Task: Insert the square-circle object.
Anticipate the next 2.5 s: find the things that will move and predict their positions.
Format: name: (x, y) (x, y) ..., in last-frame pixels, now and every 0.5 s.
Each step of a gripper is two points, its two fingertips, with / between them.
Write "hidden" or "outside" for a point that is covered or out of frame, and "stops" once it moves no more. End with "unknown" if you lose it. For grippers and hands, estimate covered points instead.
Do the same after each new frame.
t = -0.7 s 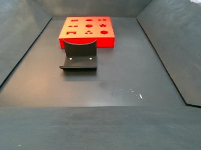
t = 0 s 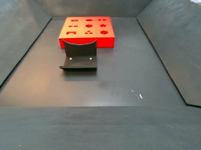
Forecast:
blue square-circle peg: hidden (98, 2) (98, 6) (101, 9) (102, 11) (103, 12)
robot gripper: outside outside (95, 2)/(105, 1) (95, 4)/(106, 4) (97, 8)/(107, 8) (98, 11)/(108, 10)

